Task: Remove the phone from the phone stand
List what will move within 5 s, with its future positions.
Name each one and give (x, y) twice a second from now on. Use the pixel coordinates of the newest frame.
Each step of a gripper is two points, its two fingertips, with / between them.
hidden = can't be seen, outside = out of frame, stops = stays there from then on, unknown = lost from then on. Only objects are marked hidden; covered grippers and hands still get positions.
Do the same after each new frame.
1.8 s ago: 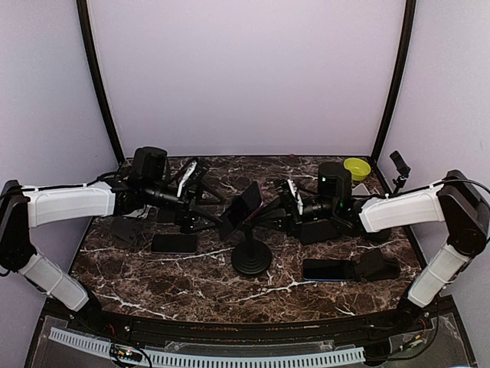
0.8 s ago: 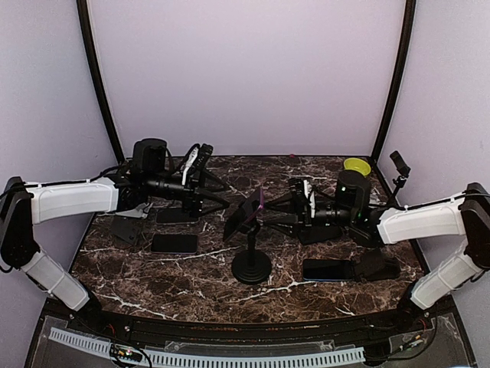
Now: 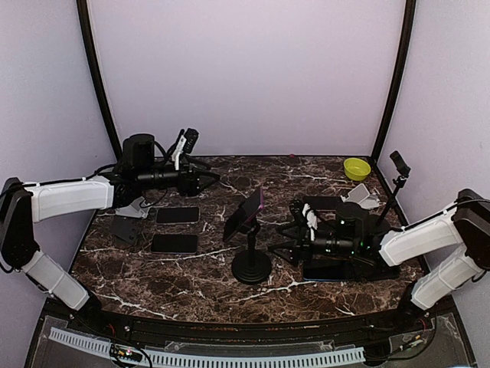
black phone with purple edge: (243, 213) (243, 213) (243, 213) (240, 212) (233, 210) (233, 210) (233, 210) (234, 208) (235, 205) (229, 230) (230, 239)
black round-base phone stand: (251, 248) (251, 248) (251, 247) (249, 246) (242, 244) (242, 244) (242, 244) (242, 243) (241, 242) (239, 256) (241, 264)
robot's left gripper: (212, 168)/(219, 178) (208, 164)/(217, 174) (206, 165)/(215, 175) (203, 165)/(213, 175) (200, 167)/(209, 176) (192, 169)/(203, 177) (185, 166)/(198, 174) (184, 165)/(197, 173) (184, 166)/(197, 174) (186, 170)/(197, 181) (189, 179)/(196, 195)
robot's right gripper: (269, 248)/(276, 231) (268, 278)/(276, 268) (268, 288)/(273, 284) (269, 271)/(273, 269) (264, 258)/(269, 255) (253, 243)/(266, 237) (245, 249)/(262, 241) (233, 240)/(246, 233) (235, 237)/(240, 234) (235, 252)/(236, 247) (235, 267)/(234, 261)

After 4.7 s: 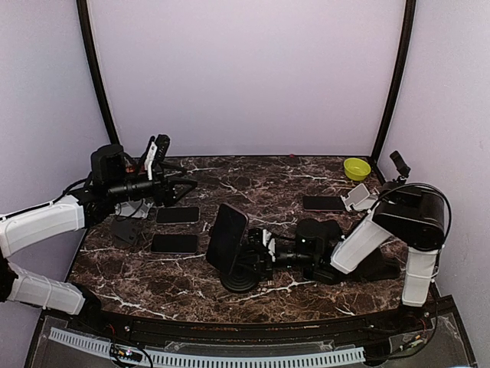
black phone with purple edge: (227, 238) (232, 240) (236, 241) (236, 241) (236, 241) (236, 241) (236, 241) (235, 242) (239, 243) (240, 245) (236, 244)
robot's left gripper: (187, 171)/(196, 184) (189, 181)/(195, 196) (191, 194)/(196, 215) (204, 219)/(205, 247) (214, 226)/(213, 250) (218, 227)/(217, 251) (218, 225)/(217, 249) (218, 222)/(218, 246) (223, 230)/(222, 253) (229, 238)/(228, 249) (221, 238)/(221, 249)
robot's right gripper: (231, 260)/(232, 255) (237, 266)/(236, 260) (246, 264)/(242, 246) (253, 260)/(248, 235) (262, 242)/(262, 217) (246, 213)/(254, 207) (237, 214)/(244, 212) (235, 216)/(236, 216) (237, 217)/(238, 216) (237, 220)/(238, 219) (236, 221)/(237, 221)

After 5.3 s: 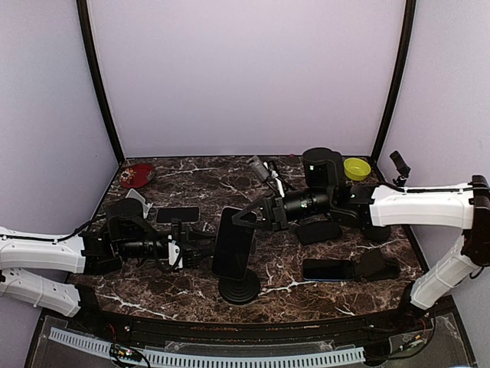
black phone with purple edge: (234, 244) (232, 248) (230, 250) (230, 239) (230, 229) (235, 230) (238, 226) (238, 227) (239, 229) stops
black round-base phone stand: (239, 270) (239, 272) (238, 272) (230, 268) (222, 264) (202, 245) (168, 226) (168, 205) (169, 184) (169, 170) (165, 170)
robot's left gripper: (218, 237)/(218, 248) (218, 240)/(218, 251) (220, 240)/(219, 251) (224, 237)/(224, 248) (207, 229)/(208, 240) (178, 210)/(183, 220) (132, 196)/(140, 201) (114, 190)/(123, 194) (138, 156)/(147, 160) (148, 139)/(156, 142) (142, 139)/(149, 142)
robot's right gripper: (235, 221)/(235, 220) (228, 232)/(228, 231) (227, 235)/(227, 233) (212, 235)/(212, 233) (227, 208)/(226, 206) (236, 203)/(234, 201) (239, 201)/(238, 199) (238, 202)/(237, 200) (238, 205)/(237, 204) (239, 207)/(238, 206) (241, 210)/(240, 209)

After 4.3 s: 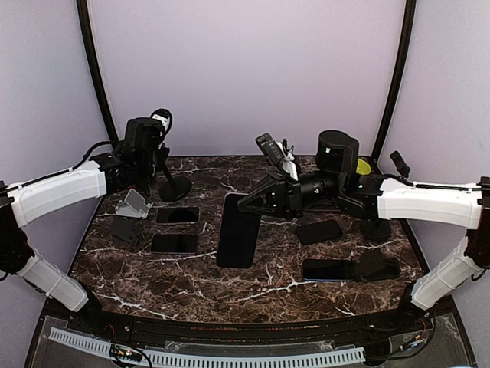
black round-base phone stand: (170, 170) (167, 170) (163, 170) (157, 170) (145, 170) (139, 170) stops
robot's left gripper: (144, 141)/(152, 144) (145, 137)/(151, 140) (143, 143)/(150, 145) (139, 145)/(146, 148) (132, 146)/(138, 150) (123, 146)/(129, 150) (123, 151)/(129, 154) (122, 150)/(128, 153) (121, 151)/(133, 156) (112, 151)/(138, 159) (126, 144)/(156, 156)

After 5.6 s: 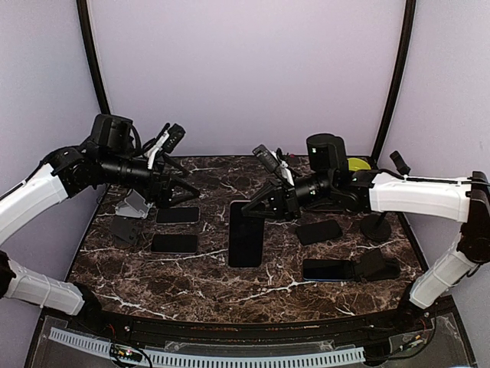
black phone with purple edge: (247, 234) (248, 237) (249, 238) (248, 246) (224, 205) (195, 179) (179, 185) (178, 194) stops
robot's left gripper: (189, 175)/(199, 194) (228, 212)/(226, 227) (243, 232)/(242, 236) (242, 239)/(242, 240) (221, 205)/(222, 205) (192, 175)/(193, 174) (170, 190)/(171, 189) (172, 196)/(173, 194) (175, 192)/(176, 190) (175, 189)/(177, 184) (173, 194)/(179, 180)
robot's right gripper: (243, 212)/(243, 211) (245, 216)/(244, 214) (245, 216)/(245, 215) (251, 212)/(247, 203) (265, 197)/(262, 183) (266, 196)/(265, 183) (271, 199)/(269, 185) stops

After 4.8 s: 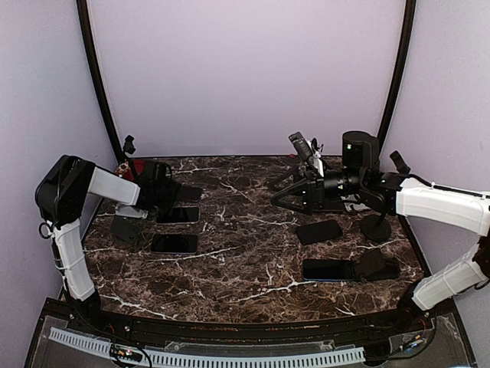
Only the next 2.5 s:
robot's left gripper: (173, 197)/(178, 185) (172, 194)/(178, 180) (163, 190)/(169, 174) (157, 180)/(177, 160) (172, 162)/(197, 161) (177, 178)/(202, 188)
robot's right gripper: (272, 201)/(269, 188) (272, 201)/(269, 187) (272, 201)/(269, 187) (276, 190)/(278, 177) (282, 169)/(301, 167) (297, 181)/(322, 182)

